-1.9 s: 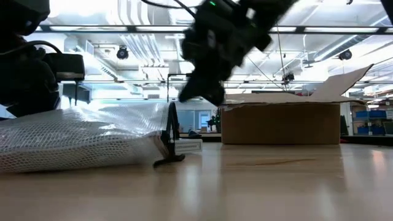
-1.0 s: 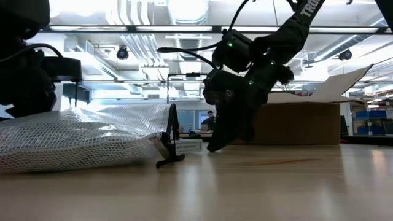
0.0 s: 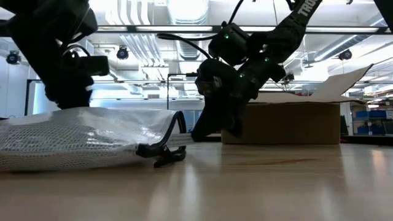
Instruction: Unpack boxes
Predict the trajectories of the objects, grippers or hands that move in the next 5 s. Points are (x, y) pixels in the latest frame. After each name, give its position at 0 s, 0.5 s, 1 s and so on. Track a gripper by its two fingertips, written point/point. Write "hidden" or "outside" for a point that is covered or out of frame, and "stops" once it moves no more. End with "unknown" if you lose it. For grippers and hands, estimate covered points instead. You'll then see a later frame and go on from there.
robot's left gripper: (96, 131)/(96, 131) (101, 128)/(101, 128) (106, 106)/(106, 106) (104, 75)/(104, 75) (81, 58)/(81, 58) (89, 97)/(47, 77) (104, 127)/(65, 125) (104, 134)/(70, 135) (109, 132)/(80, 133) (69, 133)/(17, 124) (103, 113)/(73, 104)
robot's right gripper: (192, 136)/(192, 136) (187, 130)/(187, 130) (197, 136)/(197, 136) (207, 129)/(207, 129) (200, 111)/(199, 113) (181, 109)/(179, 128) (139, 150)/(143, 162) (137, 162)/(140, 170) (146, 174)/(146, 174) (156, 167)/(156, 167) (129, 111)/(129, 111)

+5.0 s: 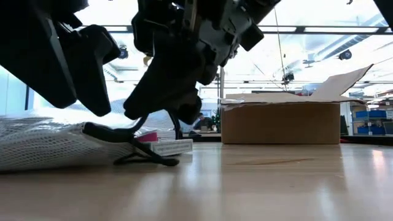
white mesh zipper pouch: (84, 136) (84, 136) (83, 138) (82, 138) (82, 138) (81, 139) (79, 141) (78, 143) (77, 144) (75, 142) (76, 137)
robot's left gripper: (103, 113)/(73, 104) (62, 116)/(15, 106) (63, 116)/(6, 105) (64, 116)/(7, 103) (65, 117)/(5, 105) (57, 123)/(4, 118) (67, 133)/(16, 138) (75, 160)/(7, 183) (93, 176)/(47, 217) (87, 189)/(84, 193) (74, 164)/(74, 164)
robot's right gripper: (129, 111)/(129, 111) (150, 131)/(150, 132) (128, 132)/(137, 155) (118, 185)/(130, 195) (133, 202)/(136, 203) (156, 175)/(156, 175) (165, 140)/(165, 140) (152, 111)/(152, 111) (151, 106)/(151, 106) (157, 109)/(157, 109) (175, 128)/(175, 128)

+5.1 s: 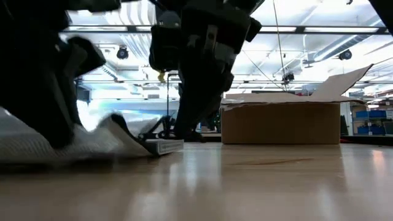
white mesh zipper pouch: (77, 136) (75, 125) (79, 132) (83, 139) (83, 142) (82, 141) (85, 126) (87, 103) (81, 98) (82, 92) (83, 90)
playing card box: (158, 146) (161, 145) (160, 145) (160, 145) (160, 145) (157, 145) (168, 140) (184, 133) (187, 131) (186, 129) (184, 127)
robot's left gripper: (70, 147)/(70, 147) outside outside (94, 79)/(83, 75) (166, 118)/(141, 116) (151, 158)/(135, 190) (140, 164)/(140, 164) (114, 52)/(114, 52) (52, 0)/(52, 0) (69, 4)/(69, 4) outside
robot's right gripper: (180, 133)/(180, 133) (182, 138)/(182, 138) (195, 140)/(195, 140) (194, 130)/(194, 130) (194, 128)/(194, 128) (195, 127)/(195, 127) (195, 126)/(195, 126) (199, 118)/(199, 118) (209, 105)/(209, 105) (216, 77)/(216, 77) (220, 121)/(220, 122)

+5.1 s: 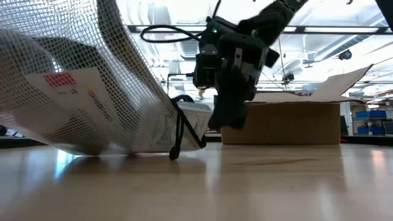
white mesh zipper pouch: (84, 90) (86, 143) (86, 143) (83, 143) (83, 143) (84, 144) (83, 139) stops
playing card box: (184, 126) (188, 144) (188, 144) (186, 143) (186, 144) (183, 144) (170, 138) (155, 136) (157, 145) stops
robot's left gripper: outside outside outside outside outside outside outside outside (96, 19)/(96, 19) (71, 58)/(71, 58) (16, 104)/(16, 104)
robot's right gripper: (214, 124)/(214, 126) (194, 124)/(196, 136) (204, 135)/(201, 141) (197, 138)/(192, 138) (189, 143)/(186, 143) (193, 152)/(193, 153) (195, 134)/(195, 134) (169, 63)/(169, 63) (191, 99)/(191, 99) (203, 97)/(203, 97) (206, 121)/(206, 121)

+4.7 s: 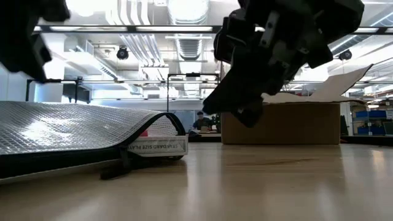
white mesh zipper pouch: (83, 136) (83, 136) (75, 138) (65, 142) (63, 143) (63, 143) (63, 143) (63, 143) (63, 143) (57, 143) (53, 143)
playing card box: (157, 145) (157, 145) (142, 145) (129, 143) (126, 143) (127, 145) (128, 145) (128, 145) (128, 145) (117, 145) (113, 146)
robot's left gripper: (48, 79)/(48, 79) (16, 105)/(16, 105) outside outside outside outside (51, 104)/(51, 104) (92, 109)/(92, 109) (104, 126)/(104, 126) (111, 129)/(111, 129) (109, 109)/(109, 109)
robot's right gripper: (206, 109)/(206, 109) (208, 139)/(208, 139) (172, 146)/(172, 146) (142, 139)/(142, 139) (141, 135)/(141, 135) (151, 146)/(151, 146) (160, 137)/(160, 137) (154, 134)/(154, 134) (152, 135)/(152, 135) (140, 148)/(140, 148) (134, 144)/(134, 144)

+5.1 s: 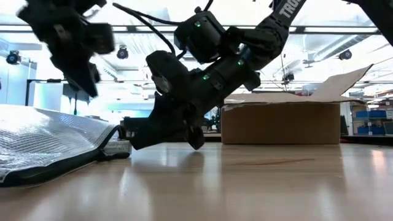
white mesh zipper pouch: (53, 142) (53, 142) (52, 138) (53, 137) (53, 137) (58, 136) (63, 138) (64, 137) (66, 131) (68, 133) (71, 136)
playing card box: (112, 147) (114, 147) (115, 146) (119, 146) (120, 145) (120, 145) (126, 149) (128, 149) (128, 146) (123, 146) (119, 147)
robot's left gripper: (99, 99)/(99, 99) (23, 89)/(23, 89) outside (6, 144)/(6, 144) (0, 137)/(0, 137) (32, 146)/(32, 146) (82, 149)/(82, 149) (90, 141)/(90, 141) (97, 128)/(97, 128) (107, 84)/(107, 84) (87, 64)/(87, 64)
robot's right gripper: (134, 145)/(134, 145) (135, 144)/(135, 144) (138, 144)/(138, 144) (141, 144)/(141, 144) (142, 144)/(142, 144) (142, 144)/(142, 144) (150, 144)/(150, 144) (150, 144)/(150, 144) (150, 144)/(150, 144) (147, 137)/(147, 137) (142, 121)/(142, 121)

